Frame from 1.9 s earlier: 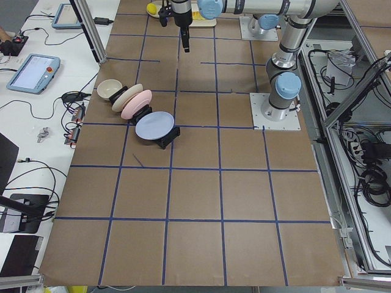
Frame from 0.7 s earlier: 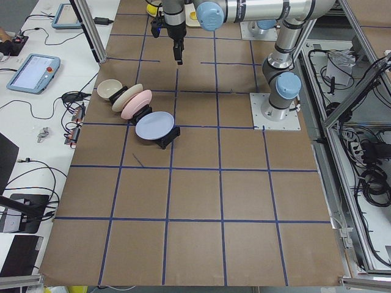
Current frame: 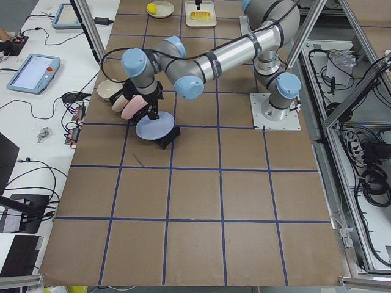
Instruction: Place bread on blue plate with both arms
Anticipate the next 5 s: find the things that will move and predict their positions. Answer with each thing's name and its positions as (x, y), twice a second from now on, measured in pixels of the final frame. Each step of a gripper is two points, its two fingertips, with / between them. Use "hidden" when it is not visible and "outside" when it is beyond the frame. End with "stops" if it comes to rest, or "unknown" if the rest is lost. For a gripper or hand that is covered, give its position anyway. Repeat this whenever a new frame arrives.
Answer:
blue plate: (155, 125) (155, 125) (155, 125) (155, 125) (155, 125) (155, 122) (156, 116) (166, 100) (171, 85) (173, 71) (175, 57)
yellow ridged bread: (200, 16) (200, 16) (200, 16) (201, 11) (202, 2) hidden hidden hidden hidden hidden hidden
robot's left gripper: (158, 117)/(162, 99) (143, 139)/(147, 121) (145, 145)/(148, 129) (150, 145)/(152, 131) (153, 142)/(154, 137) (152, 138)/(153, 137) (153, 130)/(154, 129) (161, 109)/(161, 108) (172, 84)/(172, 83) (173, 69)/(173, 68) (172, 61)/(172, 60)
robot's right gripper: (199, 10)/(201, 4) (196, 17)/(198, 11) (195, 21)/(197, 15) (195, 18)/(196, 16) (197, 1)/outside outside outside outside stops

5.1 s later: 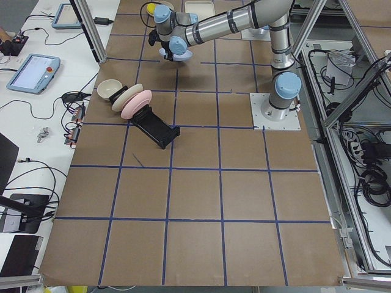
yellow ridged bread: hidden hidden hidden hidden hidden (172, 44) (172, 50) (172, 57) stops
robot's left gripper: (172, 61)/(173, 60) (173, 63)/(174, 61) (169, 63)/(172, 53) (173, 56)/(177, 44) (178, 49)/(182, 37) (178, 48)/(181, 36) (179, 49)/(182, 37) stops
robot's right gripper: outside outside outside (185, 15)/(185, 15) (175, 38)/(175, 38) (168, 52)/(168, 52) (168, 57)/(168, 57) (172, 60)/(168, 54) (173, 60)/(167, 51) (173, 48)/(166, 37) (171, 22)/(166, 11)

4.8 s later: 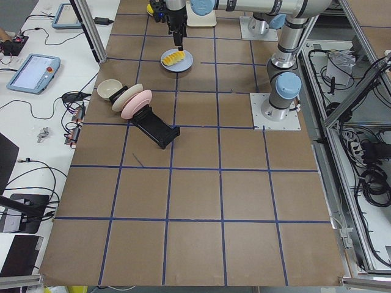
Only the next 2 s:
robot's right gripper: (171, 30)/(165, 20) (176, 2)/outside outside outside outside

